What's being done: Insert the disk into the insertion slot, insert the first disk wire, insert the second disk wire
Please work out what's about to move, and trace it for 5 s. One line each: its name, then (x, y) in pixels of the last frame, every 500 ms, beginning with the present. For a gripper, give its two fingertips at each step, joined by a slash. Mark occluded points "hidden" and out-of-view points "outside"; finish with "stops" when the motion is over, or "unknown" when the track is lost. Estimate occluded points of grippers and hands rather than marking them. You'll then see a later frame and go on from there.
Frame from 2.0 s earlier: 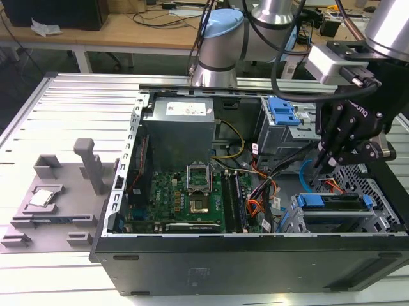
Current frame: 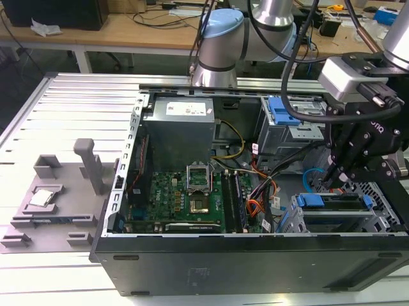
gripper: (334, 175)/(337, 178) (336, 177)/(338, 181) (337, 181)/(340, 184) (339, 185)/(341, 188) (337, 183)/(339, 186) (337, 184)/(339, 188) stops

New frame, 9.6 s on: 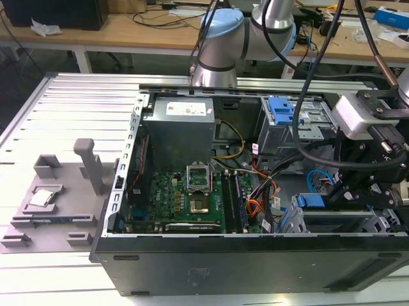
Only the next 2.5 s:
gripper: (339, 189)/(342, 192) (339, 189)/(341, 192) (338, 189)/(341, 193) (342, 179)/(347, 186) (352, 171)/(352, 172) (352, 171)/(353, 172)

